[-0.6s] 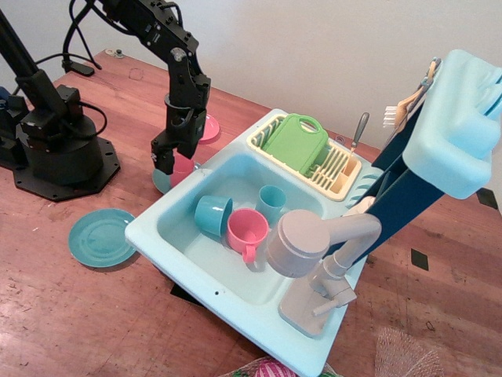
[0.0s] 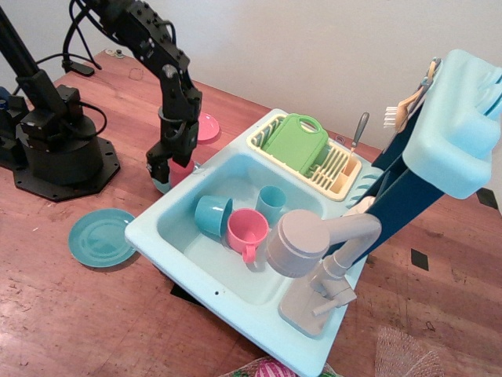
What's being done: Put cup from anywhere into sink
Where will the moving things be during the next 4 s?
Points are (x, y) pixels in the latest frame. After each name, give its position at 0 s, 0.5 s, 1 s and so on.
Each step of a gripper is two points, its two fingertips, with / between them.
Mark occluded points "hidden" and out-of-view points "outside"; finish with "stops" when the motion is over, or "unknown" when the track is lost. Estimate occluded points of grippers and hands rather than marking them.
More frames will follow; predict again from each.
pink cup: (180, 169) (184, 170) (187, 170) (189, 162) (206, 131) (251, 102) (277, 171) (256, 207) (247, 223)
robot gripper: (164, 183)/(184, 167) (172, 181)/(187, 168) (180, 178)/(190, 170) (183, 167)/(191, 160) (199, 133)/(208, 125) (244, 104)/(255, 95) (278, 165)/(292, 156) (269, 169)/(288, 158) (256, 146)/(284, 130)

